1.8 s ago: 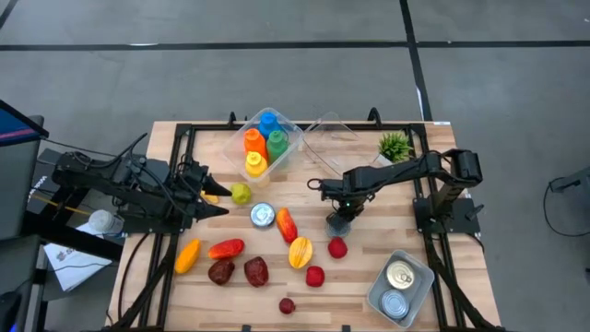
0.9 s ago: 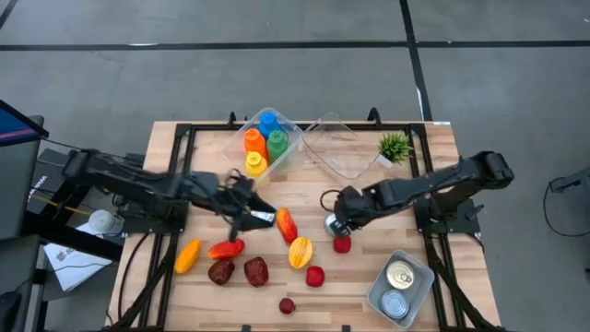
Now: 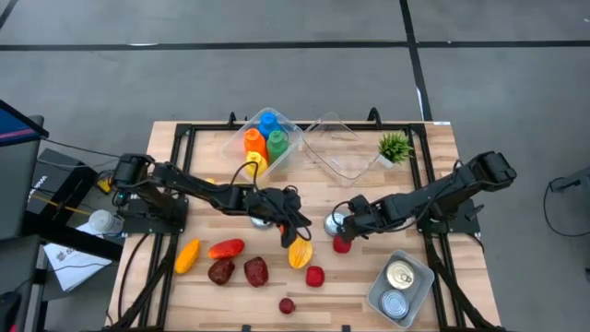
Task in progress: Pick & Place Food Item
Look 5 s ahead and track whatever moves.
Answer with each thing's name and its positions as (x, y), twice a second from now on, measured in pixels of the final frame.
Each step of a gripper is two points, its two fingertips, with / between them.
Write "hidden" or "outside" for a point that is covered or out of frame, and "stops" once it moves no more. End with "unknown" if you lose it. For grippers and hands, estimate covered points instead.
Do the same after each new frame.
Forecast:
silver tin can with blue label: (336, 223) (329, 222) (327, 222) (318, 223) (316, 224) (313, 225) (309, 221) (305, 213) stops
orange-red mango: (287, 225) (287, 225) (287, 225) (287, 225) (286, 225) (283, 226) (279, 228) (276, 229) (276, 229) (262, 230) (263, 230)
robot's left gripper: (311, 223)/(311, 223) (304, 218)/(304, 218) (312, 227)/(312, 227) (309, 225)/(309, 225) (307, 223)/(307, 223) (298, 225)/(298, 225) (290, 228)/(290, 228) (291, 228)/(291, 228) (291, 228)/(291, 228) (281, 220)/(281, 220) (282, 219)/(282, 219)
robot's right gripper: (352, 225)/(352, 225) (338, 217)/(338, 217) (344, 217)/(344, 217) (330, 217)/(330, 217) (330, 220)/(330, 220) (334, 222)/(334, 222) (335, 219)/(335, 219) (325, 216)/(327, 214) (308, 218)/(317, 198) (303, 219)/(311, 200) (302, 215)/(305, 208)

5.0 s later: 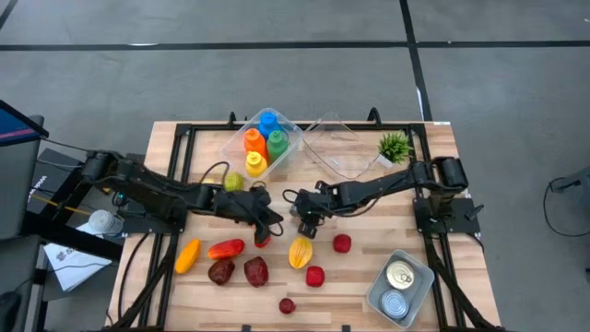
silver tin can with blue label: (301, 211) (339, 238) (395, 273) (397, 272) (400, 266) (400, 265) (401, 265) (401, 265) (402, 265) hidden hidden
robot's left gripper: (282, 219)/(282, 219) (265, 203)/(265, 203) (263, 199)/(263, 199) (262, 200)/(262, 200) (262, 200)/(262, 200) (261, 197)/(261, 197) (261, 197)/(261, 197) (261, 197)/(261, 197) (261, 199)/(261, 199) (243, 211)/(243, 211) (240, 215)/(239, 232)
robot's right gripper: (302, 215)/(305, 208) (342, 249)/(346, 242) (398, 270)/(403, 262) (397, 284)/(400, 275) (404, 279)/(409, 271) (408, 270)/(413, 262) (407, 268)/(412, 261) (406, 279)/(415, 260) (398, 285)/(409, 263) (374, 264)/(388, 246) (366, 264)/(380, 245)

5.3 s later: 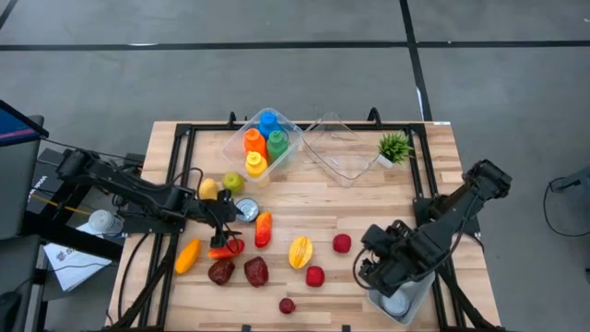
silver tin can: (247, 211) (250, 210) (253, 210) (253, 212) (253, 215) (254, 218) (255, 221) (255, 220) (255, 218) stops
robot's left gripper: (244, 215)/(242, 232) (246, 215)/(245, 228) (247, 220)/(247, 220) (251, 221)/(251, 221) (253, 221)/(253, 221) (254, 221)/(254, 221) (255, 221)/(255, 221) (255, 221)/(255, 221) (256, 220)/(256, 220) (255, 220)/(255, 220) (247, 222)/(247, 225)
robot's right gripper: (364, 261)/(377, 242) (359, 259)/(373, 241) (359, 259)/(373, 241) (357, 257)/(370, 238) (336, 249)/(348, 228) (299, 223)/(306, 200) (259, 225)/(261, 202) (255, 236)/(255, 214) (257, 225)/(258, 209) (264, 217)/(264, 217) (268, 224)/(268, 223)

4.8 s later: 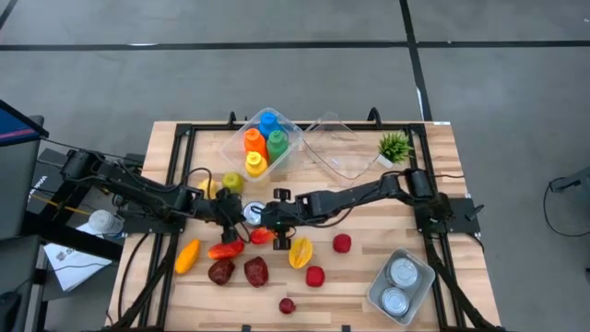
robot's left gripper: (245, 219)/(245, 219) (248, 218)/(246, 232) (252, 222)/(251, 226) (253, 221)/(253, 221) (253, 219)/(253, 219) (254, 222)/(254, 222) (258, 222)/(258, 222) (261, 224)/(261, 224) (261, 224)/(261, 224) (263, 222)/(263, 222) (260, 215)/(260, 215)
robot's right gripper: (268, 221)/(268, 219) (270, 228)/(270, 227) (270, 228)/(270, 226) (274, 229)/(274, 228) (268, 230)/(268, 221) (264, 231)/(262, 214) (264, 230)/(262, 213) (265, 231)/(263, 214) (265, 235)/(264, 218) (264, 227)/(263, 218) (274, 218)/(274, 209)

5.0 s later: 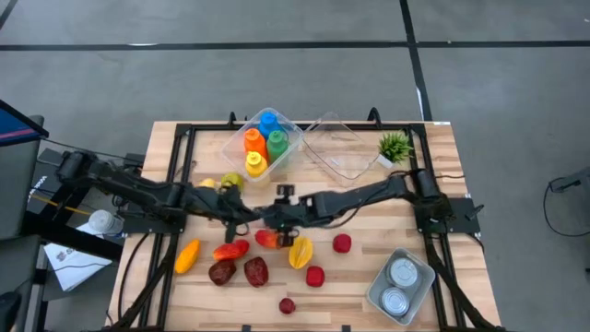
robot's left gripper: (260, 217)/(260, 217) (242, 198)/(242, 198) (246, 199)/(246, 199) stops
robot's right gripper: (271, 219)/(271, 210) (332, 259)/(331, 249) (389, 303)/(392, 292) (399, 299)/(402, 290) (401, 299)/(404, 289) (399, 301)/(403, 292) (396, 306)/(404, 287) (393, 312)/(404, 294) (397, 297)/(412, 285) (404, 285)/(406, 284) (400, 285)/(400, 284)

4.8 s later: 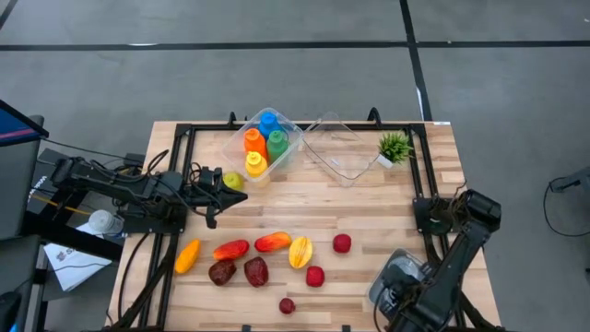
pale yellow fruit: hidden hidden hidden hidden hidden hidden (218, 193) (226, 208) (218, 237) stops
robot's left gripper: (248, 196)/(248, 196) (238, 200)/(238, 200) (218, 189)/(223, 193) (205, 184)/(219, 189) (195, 188)/(214, 191) (200, 194)/(216, 198) (210, 201)/(213, 202) (218, 216)/(218, 216) (229, 231)/(229, 231) (230, 234)/(229, 235) (222, 245)/(214, 261)
robot's right gripper: (404, 287)/(405, 287) (383, 266)/(385, 264) (365, 249)/(374, 240) (362, 248)/(375, 236) (359, 245)/(372, 233) (359, 245)/(372, 234) (358, 246)/(371, 234) (356, 244)/(369, 232) stops

